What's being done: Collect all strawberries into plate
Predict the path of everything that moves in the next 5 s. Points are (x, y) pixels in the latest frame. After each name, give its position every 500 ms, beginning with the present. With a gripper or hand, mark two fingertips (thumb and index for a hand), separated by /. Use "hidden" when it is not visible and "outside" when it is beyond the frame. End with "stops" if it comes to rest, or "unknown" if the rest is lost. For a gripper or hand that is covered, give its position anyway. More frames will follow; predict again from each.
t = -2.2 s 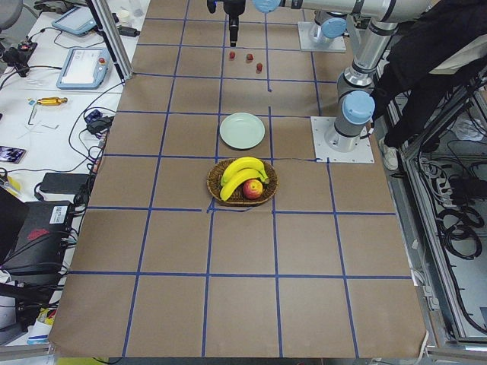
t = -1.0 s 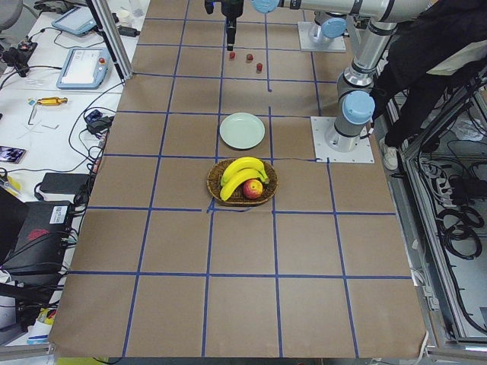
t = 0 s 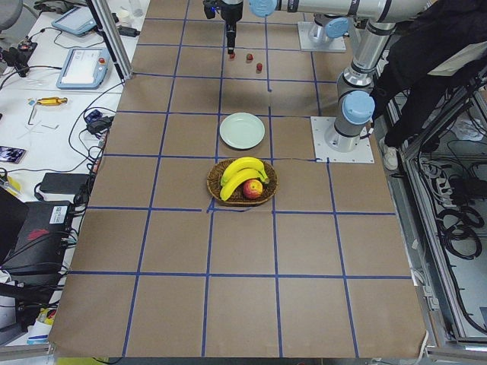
red strawberry: (232, 55) (232, 55) (232, 55) (230, 54) (227, 55) (228, 69) (233, 83) (237, 94) stops
human hand: outside outside outside outside (475, 74)/(481, 83) (469, 63)/(476, 71) (473, 41)/(481, 46) (477, 24)/(485, 27) outside outside outside
robot's right gripper: (230, 44)/(229, 34) (233, 57)/(232, 47) (233, 59)/(233, 51) (232, 58)/(232, 54) (225, 58)/(225, 55) (228, 73)/(229, 69) (235, 92)/(235, 88) (238, 87)/(240, 76) (239, 61)/(239, 49) (248, 52)/(246, 41) (248, 60)/(248, 50)

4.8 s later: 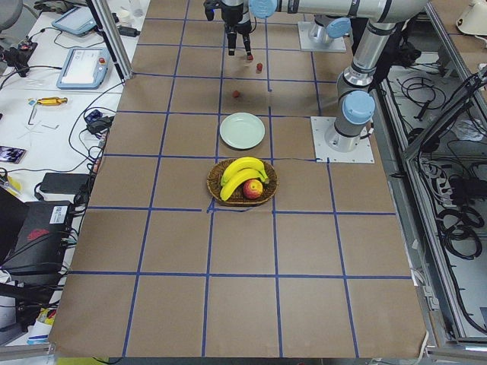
red strawberry: (250, 57) (248, 57) (246, 57) (244, 56) (243, 67) (241, 79) (240, 87) stops
robot's right gripper: (249, 57)/(247, 46) (249, 62)/(249, 52) (250, 63)/(250, 55) (244, 60)/(244, 56) (238, 68)/(238, 64) (239, 86)/(240, 83) (241, 90)/(242, 82) (246, 71)/(245, 60) (257, 71)/(256, 60) (261, 74)/(260, 63) (262, 74)/(261, 66)

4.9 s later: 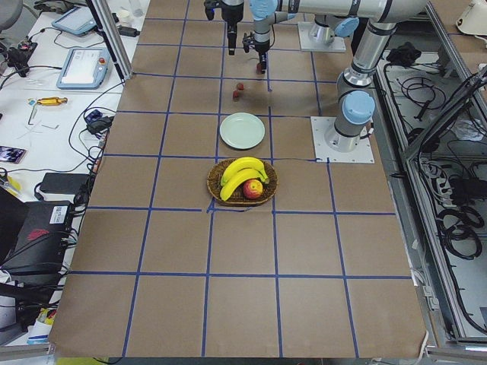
red strawberry: (259, 67) (256, 67) (253, 67) (252, 74) (253, 87) (253, 89) stops
robot's right gripper: (262, 74)/(261, 64) (259, 73)/(258, 69) (254, 72)/(253, 68) (256, 80)/(256, 76) (255, 93)/(255, 89) (252, 93)/(254, 84) (245, 64)/(247, 54) (235, 14)/(236, 5) outside outside outside

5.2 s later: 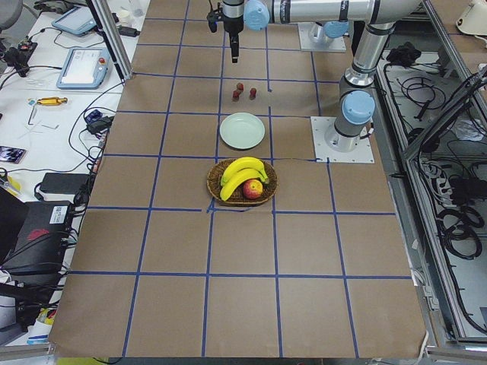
red strawberry: (237, 94) (237, 94) (237, 94) (237, 94) (237, 94) (239, 101) (243, 115) (245, 125) (244, 132) stops
robot's left gripper: (235, 63)/(233, 50) (237, 87)/(232, 74) (238, 97)/(230, 86) (237, 99)/(231, 91) (240, 99)/(237, 95) (239, 98)/(237, 94) (246, 114)/(245, 109) (247, 132)/(246, 127) (244, 126)/(243, 114) (244, 97)/(244, 86) (252, 96)/(252, 86)

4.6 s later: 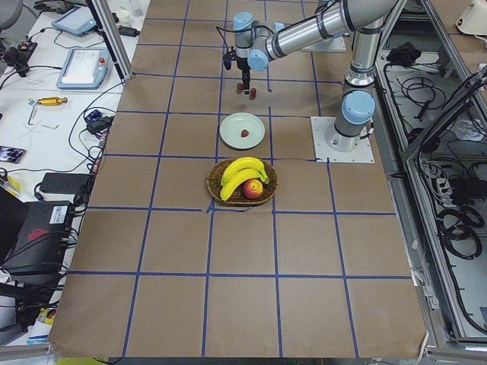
red strawberry: (253, 93) (253, 93) (253, 93) (253, 93) (250, 99) (247, 106) (244, 112) (241, 117) (237, 121) stops
robot's left gripper: (248, 95)/(247, 84) (252, 97)/(252, 86) (254, 99)/(254, 89) (255, 98)/(255, 91) (253, 95)/(253, 91) (246, 93)/(246, 88) (244, 112)/(245, 107) (246, 125)/(246, 120) (239, 116)/(239, 104) (234, 90)/(232, 77) (239, 88)/(236, 77)

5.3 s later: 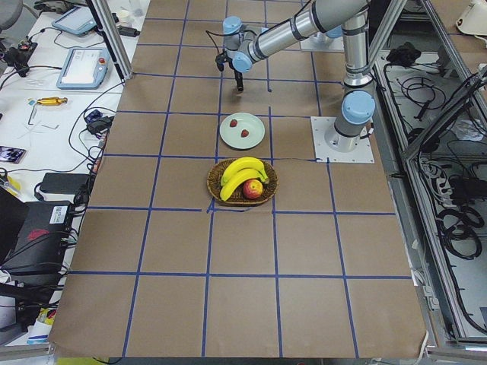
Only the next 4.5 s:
red strawberry: (240, 87) (239, 85) (241, 89) (248, 105) (250, 117) (250, 126) stops
robot's left gripper: (240, 91)/(238, 82) (242, 92)/(241, 86) (240, 88)/(240, 84) (249, 105)/(250, 101) (252, 128)/(253, 124) (246, 126)/(247, 118) (233, 85)/(234, 72) (228, 45)/(229, 31) (223, 40)/(227, 26) (221, 43)/(224, 29)

